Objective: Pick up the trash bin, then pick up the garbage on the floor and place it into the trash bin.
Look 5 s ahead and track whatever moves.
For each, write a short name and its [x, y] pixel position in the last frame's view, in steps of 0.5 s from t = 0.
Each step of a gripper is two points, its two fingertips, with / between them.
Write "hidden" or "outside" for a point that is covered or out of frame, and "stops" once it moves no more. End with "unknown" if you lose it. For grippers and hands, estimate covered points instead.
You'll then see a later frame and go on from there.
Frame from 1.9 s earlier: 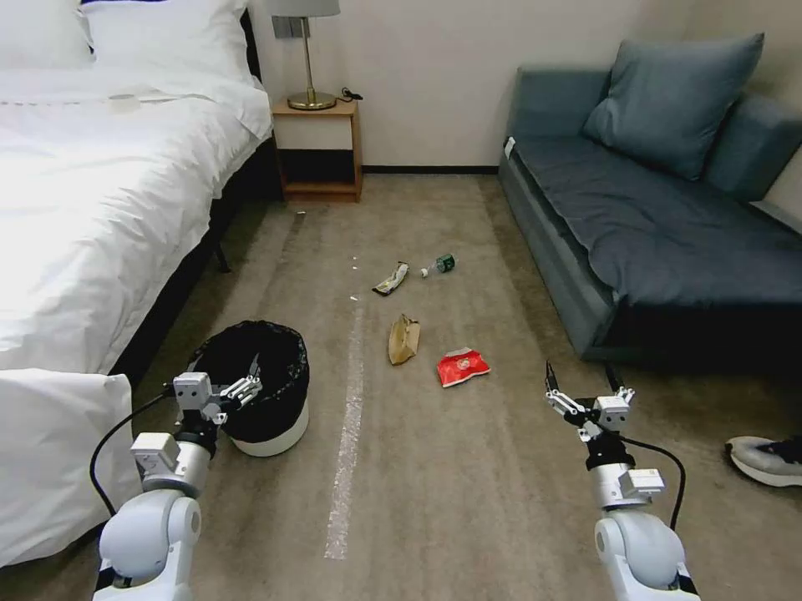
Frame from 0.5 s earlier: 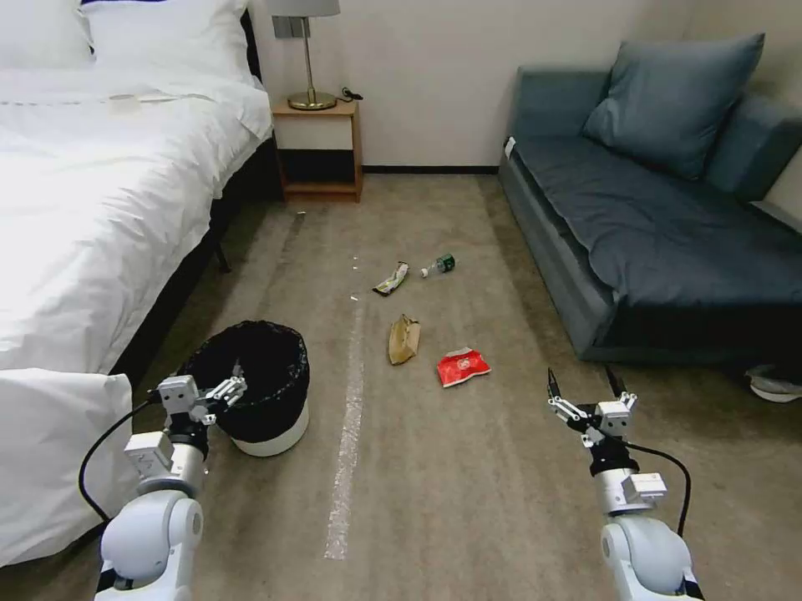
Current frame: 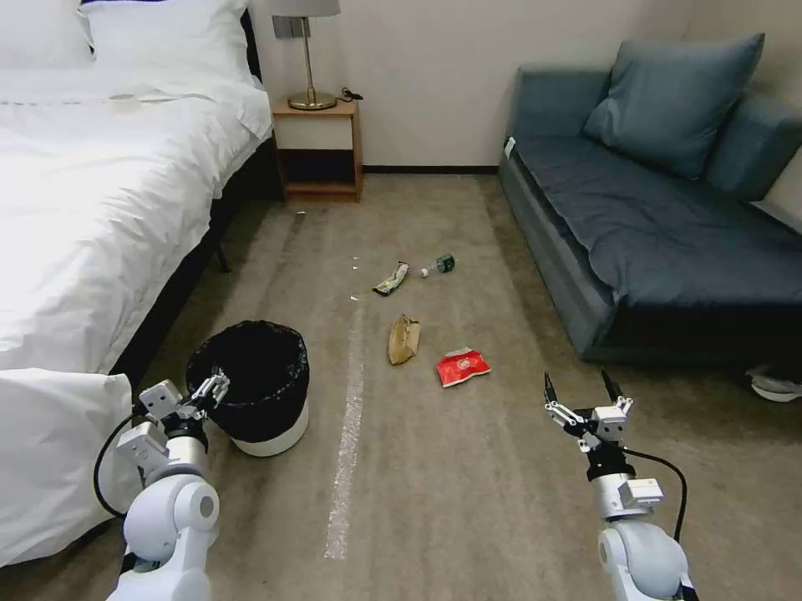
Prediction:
white trash bin with black liner: [249, 387] [249, 387] [249, 387] [249, 387] [249, 387] [249, 387] [249, 387] [249, 384] [249, 378] [248, 371] [241, 368]
robot's left gripper: [169, 393]/[219, 365] [165, 402]/[207, 366] [161, 409]/[199, 370] [167, 408]/[203, 370] [169, 403]/[204, 366] [171, 400]/[205, 364] [185, 394]/[207, 371] [196, 388]/[199, 385] [197, 385]/[199, 383] [192, 367]/[195, 365] [174, 363]/[177, 362]
robot's right gripper: [603, 373]/[547, 377] [600, 378]/[545, 382] [599, 382]/[543, 386] [594, 383]/[539, 388] [591, 385]/[537, 391] [592, 384]/[537, 390] [590, 386]/[535, 392] [588, 386]/[534, 393] [589, 385]/[534, 391] [584, 387]/[530, 393] [581, 385]/[527, 391]

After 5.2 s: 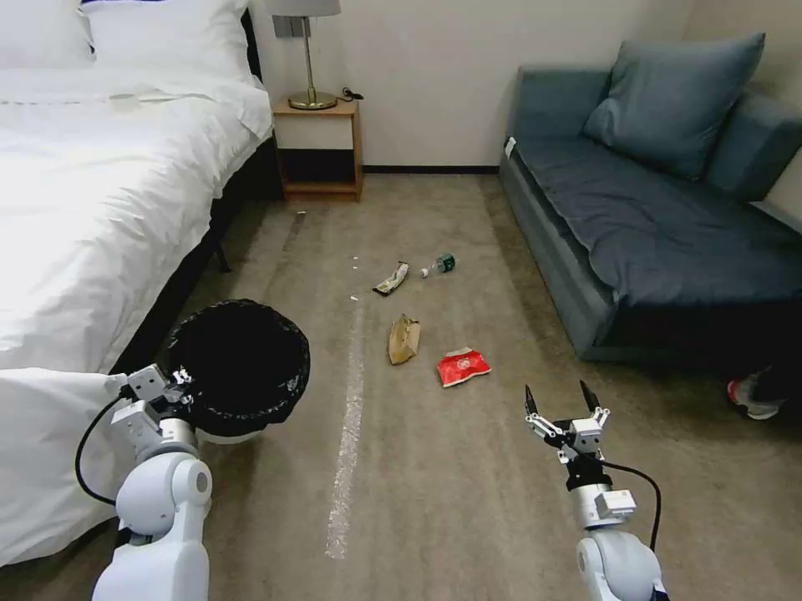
red and white wrapper: [462, 367] [462, 367] [462, 367] [463, 368] [465, 373] [466, 380] [467, 388] [468, 398] [470, 409] [473, 421] [475, 435]
brown paper bag: [403, 339] [403, 339] [403, 339] [404, 340] [405, 345] [405, 351] [405, 358] [405, 367] [405, 377] [405, 387] [406, 399]

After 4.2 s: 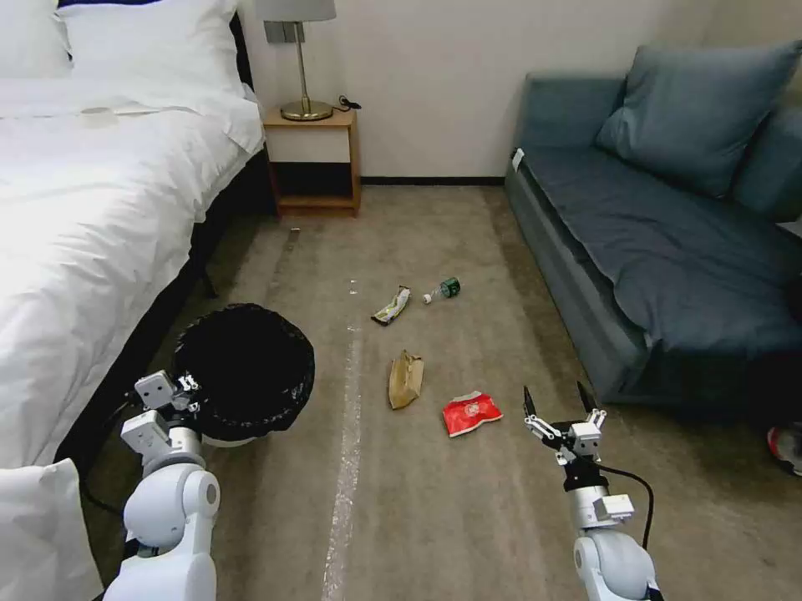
white trash bin with black liner: [243, 374] [244, 374] [245, 374] [246, 373] [245, 374] [247, 378] [250, 384] [254, 390] [253, 403] stops
red and white wrapper: [471, 413] [474, 427] [476, 441] [479, 454] [481, 470] stops
brown paper bag: [405, 381] [406, 392] [406, 403] [407, 414] [407, 427] stops
robot's left gripper: [178, 369]/[181, 367] [178, 368]/[182, 367] [179, 367]/[182, 366] [180, 367]/[183, 366] [180, 370]/[183, 369] [180, 371]/[183, 370] [180, 364]/[183, 362] [193, 378]/[196, 377] [192, 395]/[195, 394] [188, 400]/[191, 399] [197, 397]/[200, 396]
robot's right gripper: [579, 385]/[527, 390] [579, 385]/[526, 390] [579, 385]/[527, 390] [579, 386]/[527, 391] [580, 387]/[528, 392] [578, 381]/[526, 387] [537, 354]/[491, 357] [519, 408]/[479, 391] [488, 468]/[449, 448] [492, 462]/[455, 442] [493, 459]/[458, 438]

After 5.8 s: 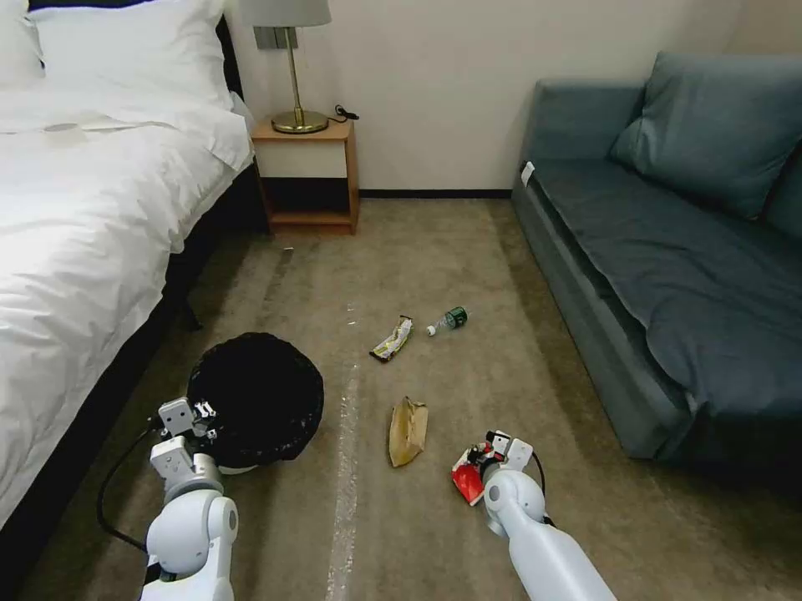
white trash bin with black liner: [254, 402] [259, 401] [273, 404] [287, 398] [293, 399] [297, 398] [300, 397] [300, 395] [298, 393] [294, 394] [290, 395]
red and white wrapper: [480, 475] [480, 467] [482, 389] [378, 309] [306, 344] [280, 366] [266, 386] [268, 380] [274, 369] [278, 379] [281, 389]
robot's left gripper: [193, 394]/[196, 393] [200, 394]/[203, 393] [215, 396]/[218, 395] [229, 389]/[232, 388] [237, 388]/[240, 387] [239, 389]/[242, 388] [240, 387]/[243, 386] [244, 385]/[247, 384] [239, 384]/[242, 383] [232, 386]/[235, 385] [229, 387]/[232, 386]
robot's right gripper: [483, 453]/[474, 448] [483, 447]/[483, 447] [486, 381]/[486, 380] [367, 310]/[367, 310] [307, 346]/[307, 347] [281, 361]/[280, 362] [292, 358]/[265, 372] [310, 348]/[264, 365] [315, 336]/[270, 353] [307, 350]/[264, 374] [315, 355]/[274, 382]

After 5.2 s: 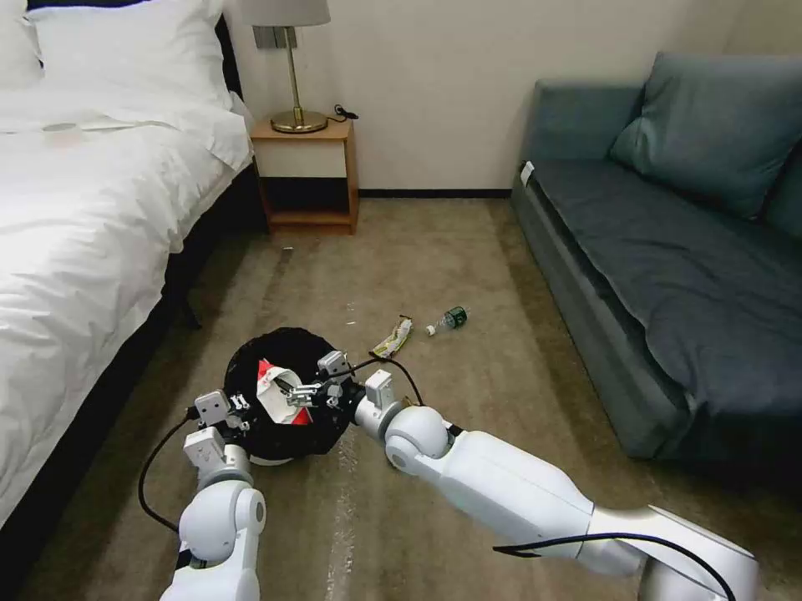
white trash bin with black liner: [288, 396] [293, 394] [292, 395] [289, 396] [283, 398] [277, 398] [275, 396] stops
red and white wrapper: [282, 393] [277, 406] [280, 405] [282, 409] [281, 417] [276, 416] [273, 413] stops
robot's left gripper: [230, 387]/[233, 386] [234, 386]/[237, 385] [232, 387]/[235, 386] [231, 389]/[233, 388] [226, 392]/[229, 391] [217, 393]/[220, 392] [211, 390]/[214, 389] [217, 387]/[219, 386] stops
robot's right gripper: [316, 352]/[275, 380] [310, 353]/[275, 388] [300, 343]/[272, 385] [300, 354]/[279, 400] [287, 350]/[271, 398] [304, 304]/[275, 345] [419, 285]/[385, 306] [477, 308]/[435, 316] [431, 363]/[394, 373] [415, 383]/[381, 397] [423, 402]/[390, 417]

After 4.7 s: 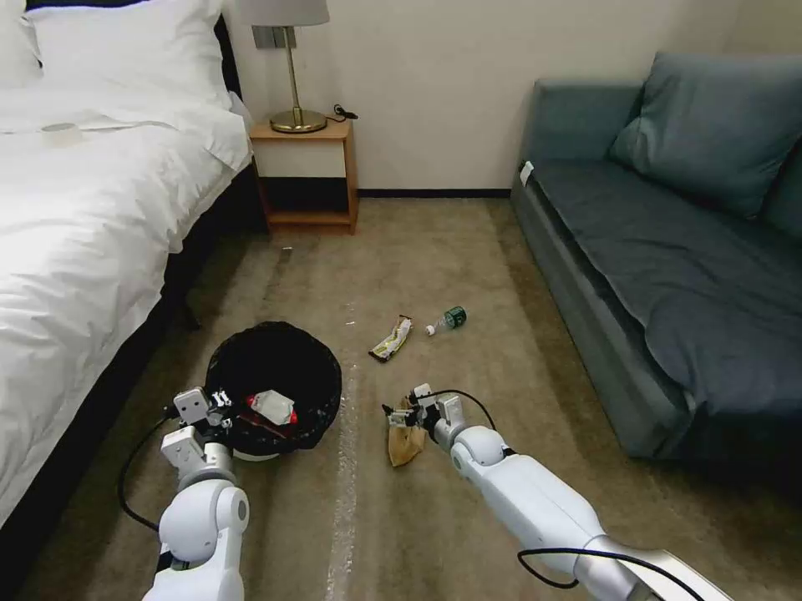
brown paper bag: [407, 432] [407, 432] [407, 432] [409, 430] [413, 428] [418, 419] [435, 384] [424, 317] [366, 279] [328, 317] [291, 354]
robot's left gripper: [213, 384]/[215, 383] [218, 385]/[220, 384] [218, 386]/[221, 385] [219, 388]/[221, 387] [219, 388]/[222, 387] [220, 388]/[222, 387] [227, 387]/[230, 386] [226, 387]/[228, 386] [225, 386]/[228, 385] [223, 383]/[225, 382] [229, 381]/[232, 380]
robot's right gripper: [417, 393]/[384, 408] [425, 405]/[393, 420] [428, 416]/[396, 431] [426, 422]/[398, 435] [417, 422]/[407, 427] [415, 422]/[415, 423] [432, 381]/[432, 381] [420, 318]/[419, 318] [358, 281]/[358, 281] [310, 305]/[310, 305] [291, 354]/[291, 354]

